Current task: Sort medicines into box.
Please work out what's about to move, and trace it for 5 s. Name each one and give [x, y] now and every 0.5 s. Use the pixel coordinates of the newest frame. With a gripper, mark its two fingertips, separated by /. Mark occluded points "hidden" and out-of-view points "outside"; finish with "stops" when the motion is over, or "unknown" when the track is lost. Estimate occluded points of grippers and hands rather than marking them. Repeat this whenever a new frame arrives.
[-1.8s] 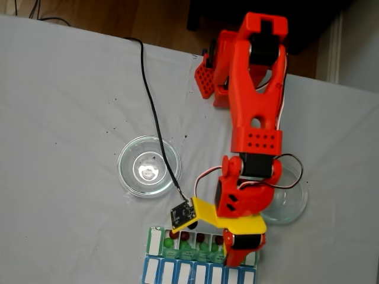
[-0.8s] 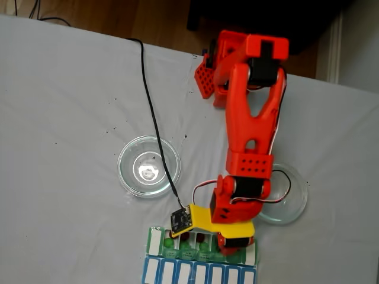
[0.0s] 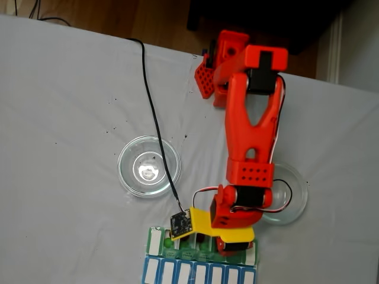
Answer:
green TUE pill box lid: [219, 256] [219, 256] [219, 254] [219, 251] stops
green WED pill box lid: [204, 256] [204, 256] [204, 254] [203, 251] [203, 247] stops
red and yellow gripper: [221, 252]/[224, 254] [214, 257]/[217, 259] [211, 256]/[214, 258] [210, 251]/[213, 252] [208, 246]/[212, 247] [210, 249]/[214, 251] [209, 253]/[212, 254] [199, 253]/[203, 255] [195, 247]/[199, 249] [195, 244]/[198, 246] [205, 234]/[209, 236]

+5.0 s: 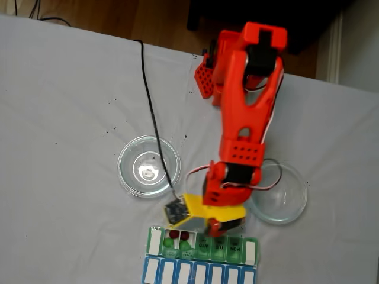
green THU pill box lid: [188, 254] [188, 254] [188, 254] [188, 254] [188, 254] [188, 254] [188, 254] [188, 254] [187, 250] [187, 246] [187, 245]
red and yellow gripper: [205, 234]/[208, 236] [214, 229]/[217, 231] [211, 246]/[214, 248] [201, 248]/[205, 249] [202, 242]/[205, 244] [200, 245]/[203, 246] [194, 251]/[197, 253] [188, 256]/[192, 258] stops

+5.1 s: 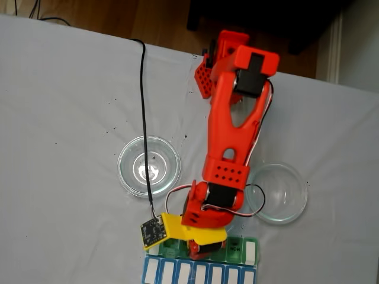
green FRI pill box lid: [171, 253] [171, 253] [171, 253] [171, 253] [171, 253] [171, 253] [171, 251] [171, 245] stops
red and yellow gripper: [188, 256]/[192, 257] [189, 253]/[192, 254] [189, 250]/[193, 251] [183, 249]/[186, 251] [172, 251]/[176, 253] [165, 258]/[168, 259] [167, 259]/[171, 260] [170, 247]/[173, 249] [171, 239]/[175, 241] [167, 236]/[170, 238] [165, 237]/[169, 239]

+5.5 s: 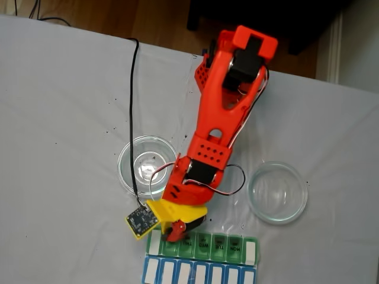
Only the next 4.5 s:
red and yellow gripper: [163, 238]/[167, 240] [182, 230]/[185, 232] [200, 203]/[204, 205] [216, 159]/[220, 160] [221, 144]/[224, 145] [220, 148]/[223, 149] stops

